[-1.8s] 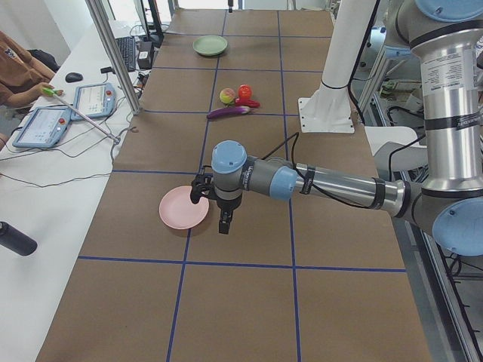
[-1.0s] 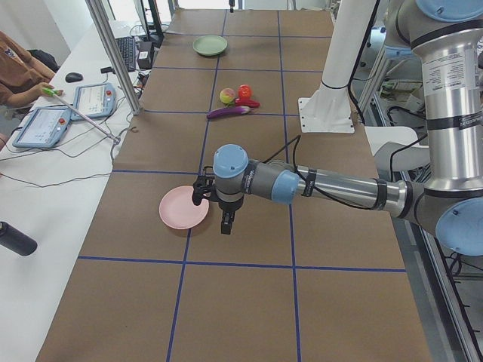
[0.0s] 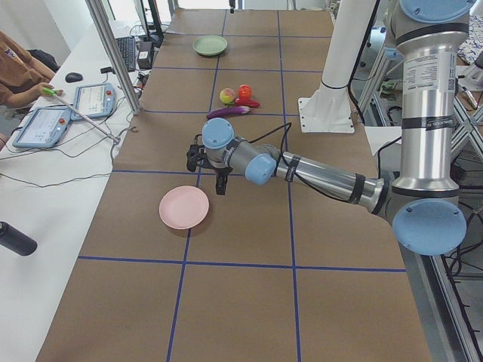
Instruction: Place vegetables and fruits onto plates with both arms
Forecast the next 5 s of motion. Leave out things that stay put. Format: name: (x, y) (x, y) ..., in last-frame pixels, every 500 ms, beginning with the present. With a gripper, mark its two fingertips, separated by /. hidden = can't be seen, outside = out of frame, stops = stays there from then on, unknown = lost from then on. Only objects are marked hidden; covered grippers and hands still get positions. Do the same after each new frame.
robot's left gripper: (222, 189)/(225, 166) (225, 144)/(224, 126) (227, 121)/(225, 106) (226, 118)/(225, 105) (228, 120)/(226, 107) (229, 121)/(228, 111) (222, 111)/(221, 104) (222, 111)/(222, 111) (221, 114)/(220, 105) (223, 118)/(220, 106) (225, 119)/(223, 109)
robot's right gripper: (232, 15)/(234, 10) (233, 17)/(234, 13) (234, 22)/(234, 18) stops

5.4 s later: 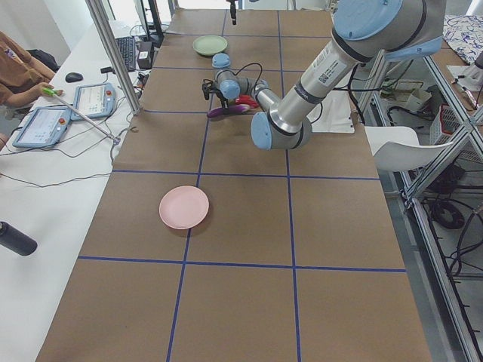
purple eggplant: (229, 110) (206, 124) (187, 147) (177, 191) (178, 196) (179, 201) stops
yellow-pink peach: (227, 96) (227, 96) (227, 96) (227, 96) (227, 96) (227, 96) (227, 96) (227, 96) (227, 96) (225, 94) (214, 78)
robot's left gripper: (225, 115)/(224, 109) (207, 110)/(206, 104) (180, 155)/(181, 148) (171, 196)/(173, 189) (173, 213)/(175, 205) (172, 214)/(176, 197) (171, 211)/(176, 194) (172, 210)/(176, 193) (172, 208)/(175, 191) (171, 196)/(174, 179) (181, 169)/(181, 153)
robot's right gripper: (235, 26)/(235, 21) (234, 29)/(234, 25) (229, 39)/(228, 35) (228, 62)/(229, 57) (226, 77)/(229, 71) (223, 88)/(226, 82) (223, 93)/(227, 86) (225, 98)/(228, 92) (225, 99)/(229, 93) (221, 96)/(225, 91) (209, 80)/(214, 76)

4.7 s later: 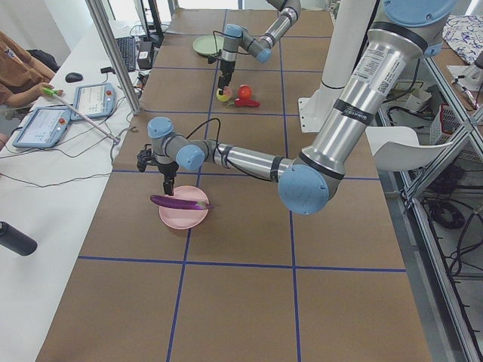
yellow-pink peach: (224, 94) (207, 68) (200, 52) (198, 42) (202, 38) (207, 38) (207, 39) (206, 39) (204, 42) stops
red chili pepper: (245, 103) (245, 103) (245, 103) (245, 103) (245, 103) (244, 102) (240, 99) (236, 96) (213, 100) (199, 136) (196, 165)
robot's left gripper: (172, 190)/(175, 173) (192, 151)/(192, 136) (217, 117)/(217, 102) (239, 108)/(240, 96) (252, 107)/(256, 96) (251, 105)/(255, 97) (249, 106)/(251, 99) (242, 102)/(243, 99) (218, 107)/(219, 103) (205, 151)/(205, 146) (204, 184)/(204, 179)
robot's right gripper: (218, 93)/(223, 88) (202, 69)/(206, 66) (193, 49)/(197, 44) (196, 41)/(200, 35) (198, 40)/(203, 33) (199, 41)/(204, 34) (199, 41)/(204, 34) (198, 41)/(203, 34) (197, 41)/(201, 35) (203, 47)/(208, 43) (212, 56)/(217, 53)

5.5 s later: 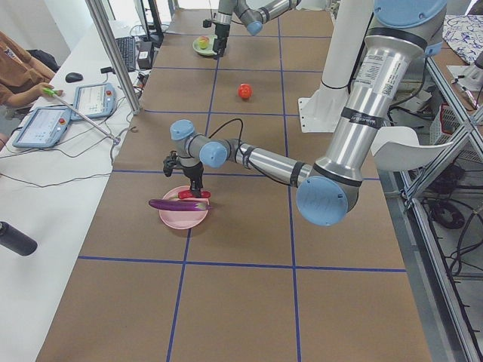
round red fruit: (244, 91) (244, 91) (244, 91) (244, 91) (244, 91) (244, 91) (244, 91) (234, 80) (216, 62) (205, 49) (209, 45)
robot's left gripper: (199, 198)/(200, 189) (191, 199)/(193, 182) (190, 195)/(191, 178) (189, 194)/(191, 177) (189, 194)/(192, 177) (189, 191)/(191, 174) (190, 190)/(192, 173) (191, 190)/(192, 173) (190, 190)/(192, 172) (191, 186)/(191, 169) (191, 184)/(191, 167)
robot's right gripper: (215, 61)/(221, 58) (218, 64)/(223, 61) (228, 75)/(234, 72) (236, 85)/(242, 81) (239, 90)/(245, 85) (241, 92)/(247, 86) (242, 93)/(247, 88) (237, 87)/(242, 83) (213, 69)/(219, 64) (201, 50)/(206, 45) (206, 49)/(212, 43)

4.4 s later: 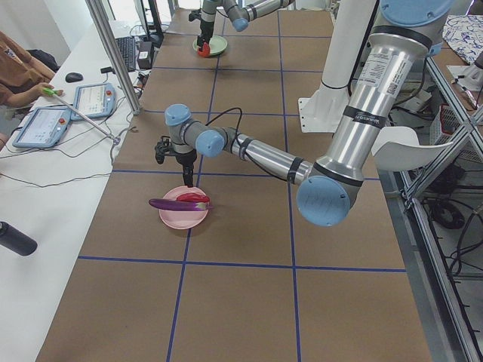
round red fruit: (204, 50) (208, 46) (213, 45) (218, 45) stops
robot's left gripper: (190, 187)/(191, 170) (191, 185)/(191, 167) (191, 181)/(191, 164) (191, 173)/(191, 156) (183, 172)/(183, 153) (180, 206)/(186, 185) (179, 237)/(186, 213) (181, 245)/(188, 221) (191, 256)/(194, 230) (203, 266)/(203, 239) (208, 266)/(206, 239)
robot's right gripper: (201, 53)/(207, 48) (204, 49)/(210, 44) (210, 47)/(216, 42) (212, 45)/(219, 38) (211, 39)/(216, 33) (208, 29)/(211, 23) (212, 18)/(214, 13) (218, 15)/(219, 10) (224, 17)/(224, 12) stops

